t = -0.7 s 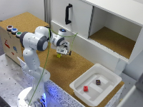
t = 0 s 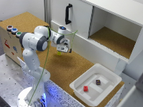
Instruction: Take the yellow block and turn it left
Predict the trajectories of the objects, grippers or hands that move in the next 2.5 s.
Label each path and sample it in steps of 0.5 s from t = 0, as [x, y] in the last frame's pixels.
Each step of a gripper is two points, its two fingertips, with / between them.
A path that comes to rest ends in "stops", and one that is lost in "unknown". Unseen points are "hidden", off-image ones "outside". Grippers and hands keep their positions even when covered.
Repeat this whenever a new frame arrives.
yellow block: [59, 53] [60, 51] [61, 53] [61, 54] [61, 55] [61, 56]
gripper: [62, 51]/[59, 50] [62, 48]/[59, 49] [62, 50]/[60, 51] [62, 51]/[61, 53] [64, 49]/[59, 52] [62, 47]/[55, 49]

